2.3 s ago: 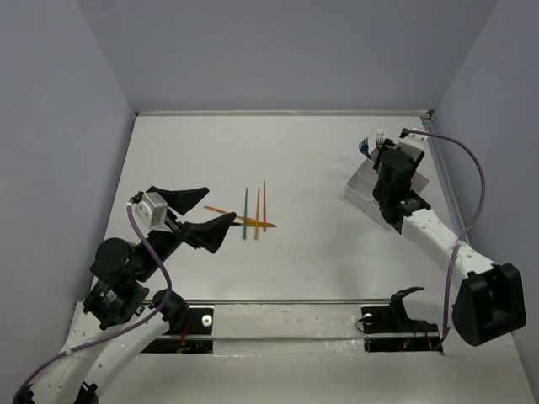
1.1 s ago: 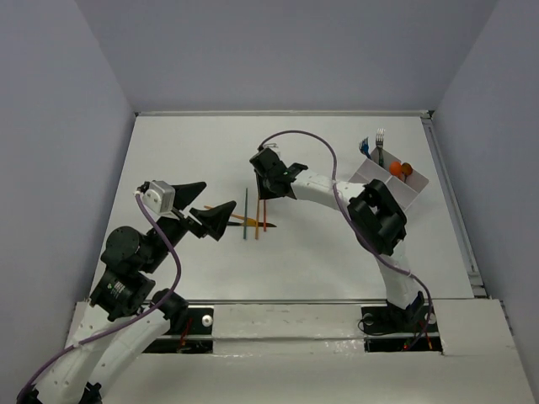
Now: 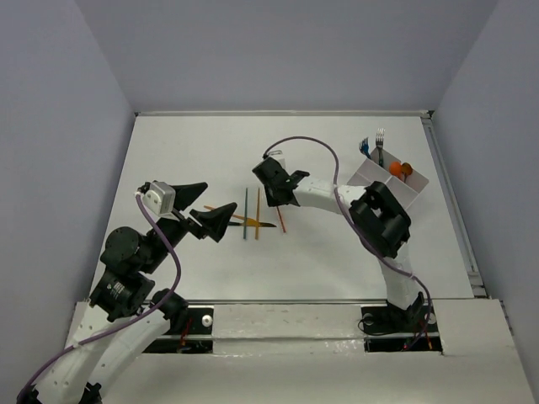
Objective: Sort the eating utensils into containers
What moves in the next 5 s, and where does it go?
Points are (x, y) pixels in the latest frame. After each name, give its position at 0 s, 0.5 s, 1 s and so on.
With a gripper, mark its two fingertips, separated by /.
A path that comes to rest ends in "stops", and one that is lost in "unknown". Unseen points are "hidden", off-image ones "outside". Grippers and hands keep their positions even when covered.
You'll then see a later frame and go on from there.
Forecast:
red-orange chopstick: (277, 209) (361, 143) (384, 135) (376, 148) (370, 161) (367, 166) stops
orange chopstick: (258, 214) (258, 214) (258, 214) (258, 214) (258, 214) (258, 214) (258, 214) (258, 214) (275, 200) (296, 184) (316, 167)
right gripper: (273, 206)/(278, 205) (354, 156)/(358, 157) (372, 149)/(377, 151) (368, 159)/(373, 161) (362, 160)/(374, 164) (323, 174)/(337, 177) (275, 196)/(288, 197) (255, 210)/(266, 210) (271, 202)/(280, 201) (292, 190)/(299, 190) (312, 178)/(318, 178)

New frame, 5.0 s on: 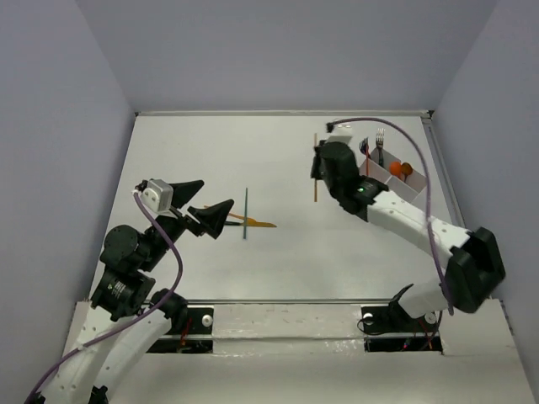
orange chopstick: (316, 167) hidden (378, 145) hidden (369, 166) stops
teal chopstick: (245, 213) (245, 213) (245, 213) (245, 213) (245, 213) (245, 213) (245, 213) (247, 214) (257, 212) (309, 184) (360, 157)
right gripper: (312, 178)/(318, 178) (375, 154)/(380, 156) (370, 155)/(375, 157) (365, 164)/(371, 166) (310, 182)/(322, 184) (253, 201)/(265, 203) (240, 209)/(251, 210) (245, 212)/(251, 213) (254, 211)/(260, 211) (302, 188)/(308, 190) (351, 166)/(356, 168)

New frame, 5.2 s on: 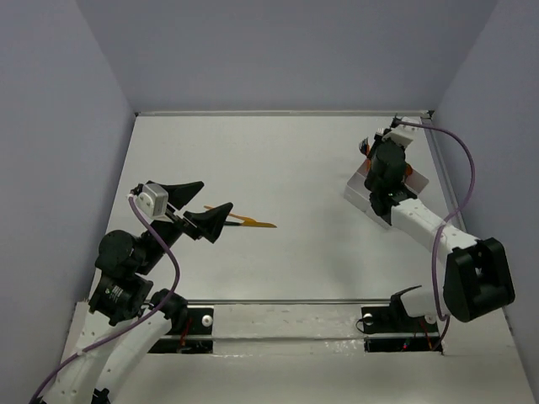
teal chopstick: (384, 144) hidden hidden hidden (369, 165) stops
right gripper: (373, 156)/(378, 157) (367, 158)/(373, 160) (364, 164)/(372, 167) (348, 166)/(359, 171) (281, 194)/(292, 201) (246, 209)/(256, 216) (227, 216)/(237, 223) (210, 223)/(219, 230) (222, 238)/(231, 244) (232, 245)/(239, 250) (238, 239)/(244, 240)

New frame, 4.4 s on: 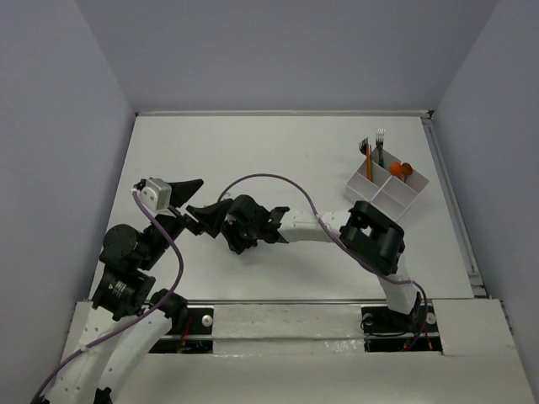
gold knife with dark handle: hidden (241, 224) (241, 224) (238, 223) (258, 172) (320, 157) (365, 153) (363, 155) (362, 158) (361, 163) hidden
right gripper: (232, 248)/(240, 253) (236, 240)/(243, 242) (243, 235)/(248, 232) (241, 234)/(246, 231) (264, 204)/(270, 206) (315, 187)/(320, 189) (352, 178)/(357, 180) (350, 180)/(355, 182) (349, 182)/(354, 184) (348, 180)/(357, 183) (332, 177)/(342, 180)

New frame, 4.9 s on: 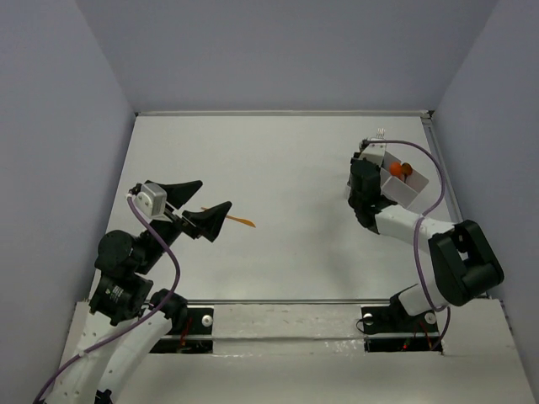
orange plastic knife: (229, 217) (229, 217) (229, 217) (229, 217) (224, 215) (221, 212) (221, 211) (222, 210) (222, 209) (229, 213) (302, 175)
right gripper: (349, 174)/(360, 178) (283, 184)/(293, 187) (225, 193)/(235, 197) (201, 203)/(212, 207) (201, 213)/(211, 219) (214, 234)/(223, 236) (218, 231)/(227, 234) (219, 222)/(226, 223) (219, 212)/(225, 211) (228, 221)/(235, 219) (302, 195)/(308, 196)

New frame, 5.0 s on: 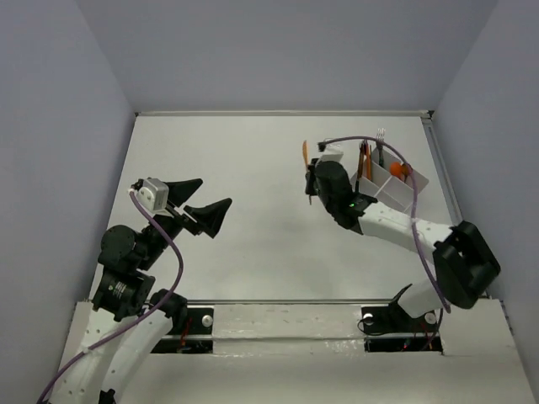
orange plastic knife: (307, 173) (381, 153) (375, 154) (373, 158) (358, 182) (319, 243) (311, 256) (311, 256) (309, 255) (311, 244) (356, 177)
right gripper: (307, 193)/(312, 194) (365, 179)/(370, 182) (361, 180)/(366, 182) (358, 182)/(363, 185) (357, 181)/(366, 185) (358, 176)/(369, 179) (334, 208)/(346, 210) (306, 254)/(317, 251) (306, 253)/(312, 251) (308, 243)/(313, 242) (347, 193)/(352, 194)

